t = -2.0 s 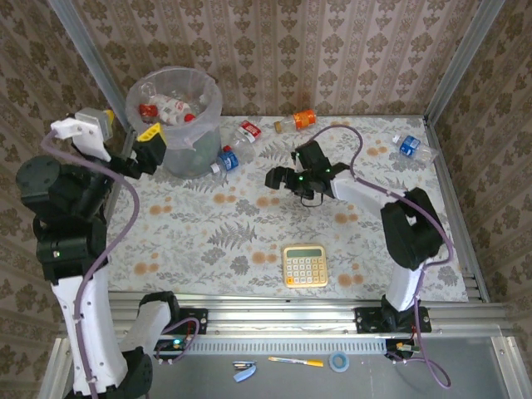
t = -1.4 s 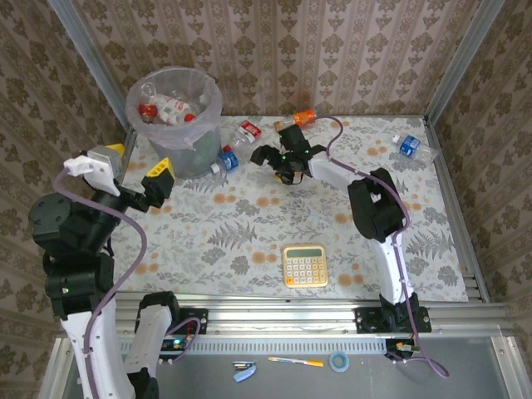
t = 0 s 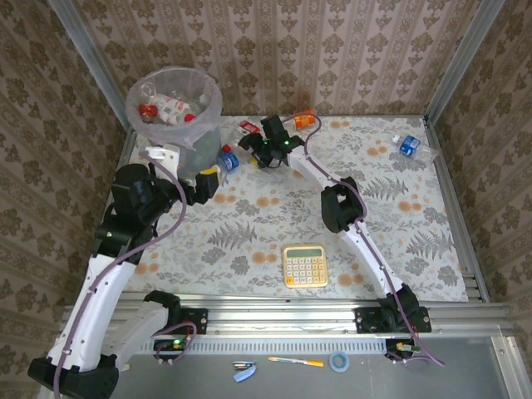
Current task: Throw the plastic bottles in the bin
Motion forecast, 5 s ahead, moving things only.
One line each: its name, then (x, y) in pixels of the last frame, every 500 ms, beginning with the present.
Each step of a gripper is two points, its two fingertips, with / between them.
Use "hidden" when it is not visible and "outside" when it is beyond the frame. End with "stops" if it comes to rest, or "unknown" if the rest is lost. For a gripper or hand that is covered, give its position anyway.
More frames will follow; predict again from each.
clear bottle with blue label: (233, 158) (238, 168) (252, 185) (261, 194) (261, 186) (258, 190) (255, 196) (241, 185) (199, 152) (157, 119) (138, 86)
robot's left gripper: (183, 159)/(215, 170) (183, 159)/(215, 169) (197, 163)/(227, 175) (217, 176)/(242, 188) (238, 186)/(260, 197) (245, 191)/(263, 198) (251, 193)/(263, 198) (247, 188)/(259, 193) (207, 169)/(221, 173) (151, 131)/(173, 138) (126, 94)/(153, 102)
robot's right gripper: (241, 148)/(251, 159) (246, 155)/(254, 163) (259, 171)/(268, 178) (268, 178)/(278, 184) (269, 167)/(279, 172) (262, 177)/(272, 181) (263, 178)/(273, 182) (259, 180)/(277, 185) (276, 184)/(297, 187) (286, 191)/(309, 195) (289, 189)/(312, 193)

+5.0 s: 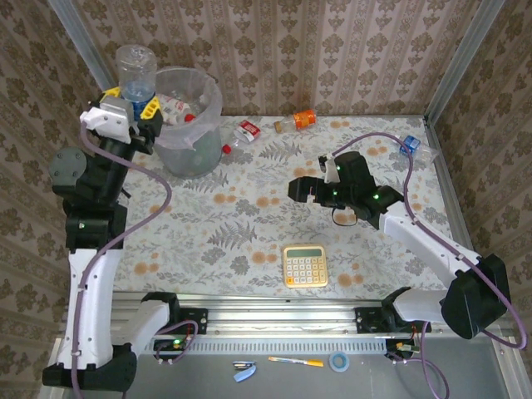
clear bottle with blue label: (137, 84) (131, 69) (150, 79) (166, 92) (171, 98) (172, 98) hidden (174, 98) stops
robot's left gripper: (125, 90)/(151, 98) (120, 75)/(146, 82) (134, 62)/(156, 67) (116, 54)/(155, 58) (125, 48)/(167, 60) (178, 68)/(213, 87) (219, 105)/(245, 122) (238, 126)/(259, 138) (239, 130)/(260, 139) (236, 127)/(258, 135) (236, 142)/(256, 149)
robot's right gripper: (290, 189)/(313, 193) (292, 189)/(315, 193) (296, 187)/(319, 192) (299, 192)/(322, 196) (300, 192)/(323, 197) (302, 192)/(325, 196) (306, 194)/(329, 199) (310, 193)/(333, 199) (310, 194)/(333, 201) (308, 196)/(331, 203) (306, 194)/(328, 202)

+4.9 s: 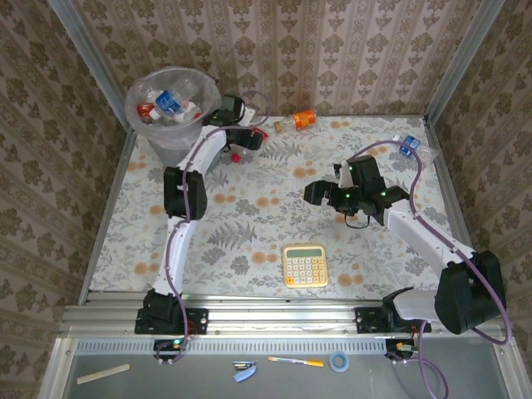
clear bottle with red label: (250, 142) (250, 146) (253, 150) (262, 150) (251, 142) (211, 122) (181, 107) (156, 93) (152, 89) (167, 114) (170, 119)
robot's left gripper: (235, 134)/(256, 142) (241, 152)/(255, 157) (243, 155)/(255, 160) (259, 153)/(270, 159) (255, 146)/(267, 154) (215, 126)/(231, 135) (161, 118)/(182, 124) (144, 105)/(165, 110) (142, 78)/(168, 84) (132, 84)/(167, 87) (110, 79)/(154, 89)
robot's right gripper: (306, 195)/(329, 203) (306, 195)/(328, 203) (308, 196)/(330, 203) (310, 197)/(333, 204) (315, 199)/(337, 206) (315, 200)/(338, 206) (315, 200)/(338, 207) (315, 200)/(337, 207) (314, 202)/(336, 209) (314, 202)/(337, 209) (318, 199)/(341, 208)

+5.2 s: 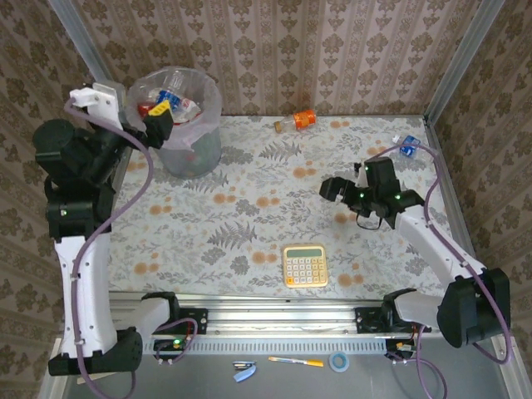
clear bottle with blue label: (415, 149) (415, 149) (415, 149) (415, 149) (415, 149) (412, 148) (404, 150) (385, 154) (341, 146) (326, 143) (307, 152)
robot's left gripper: (122, 88)/(165, 102) (148, 119)/(186, 139) (194, 138)/(222, 159) (215, 135)/(241, 153) (229, 131)/(254, 149) (235, 129)/(260, 148) (235, 129)/(260, 148) (229, 134)/(255, 153) (233, 144)/(258, 153) (262, 147)/(282, 156) (286, 147)/(301, 157)
robot's right gripper: (323, 191)/(347, 202) (371, 170)/(402, 177) (386, 166)/(417, 162) (397, 160)/(425, 155) (407, 146)/(435, 141) (399, 157)/(425, 153) (396, 163)/(416, 162) (378, 167)/(393, 166) (335, 155)/(350, 151) (314, 156)/(329, 149) (296, 169)/(309, 160)

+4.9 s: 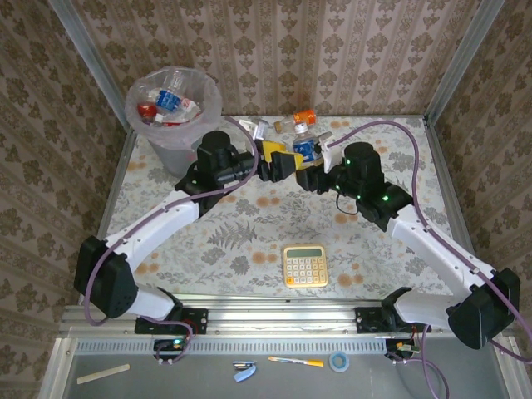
clear bottle with blue label: (308, 151) (303, 154) (297, 158) (280, 155) (209, 133) (141, 107) (149, 105) (171, 103) (179, 103) stops
robot's left gripper: (285, 147)/(300, 157) (294, 151)/(306, 159) (298, 153)/(307, 158) (293, 152)/(301, 156) (198, 116)/(214, 121) (120, 90)/(149, 98) (122, 84)/(150, 90) (140, 56)/(174, 62) (119, 50)/(158, 56) (106, 82)/(150, 92) (111, 116)/(156, 127)
robot's right gripper: (297, 168)/(310, 160) (290, 173)/(303, 164) (286, 178)/(299, 168) (282, 186)/(304, 167) (287, 195)/(310, 175) (290, 198)/(314, 179) (294, 198)/(318, 179) (296, 196)/(320, 177) (292, 195)/(316, 180) (293, 165)/(319, 168) (299, 142)/(321, 156)

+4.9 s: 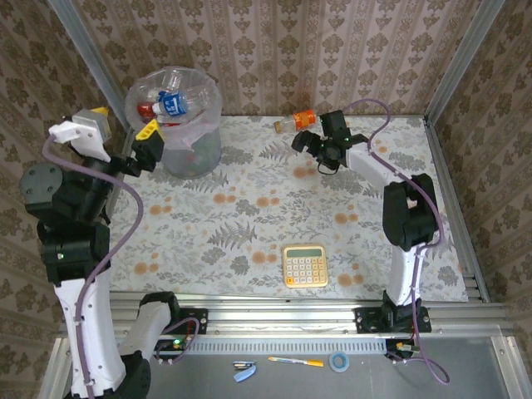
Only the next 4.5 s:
clear bottle with orange label: (297, 121) (297, 121) (297, 121) (297, 121) (297, 121) (297, 122) (298, 123) (305, 135) (315, 147) (325, 157)
robot's left gripper: (108, 110)/(153, 120) (128, 129)/(167, 139) (150, 131)/(184, 140) (152, 131)/(186, 139) (153, 132)/(187, 139) (152, 132)/(186, 138) (152, 133)/(186, 139) (146, 137)/(181, 144) (147, 143)/(181, 148) (146, 144)/(181, 150)
robot's right gripper: (298, 145)/(321, 158) (302, 128)/(321, 145) (301, 120)/(317, 138) (302, 120)/(315, 136) (303, 108)/(314, 127) (308, 111)/(316, 128) (309, 118)/(317, 131) (304, 143)/(320, 159) (308, 142)/(325, 160) (314, 155)/(327, 167)

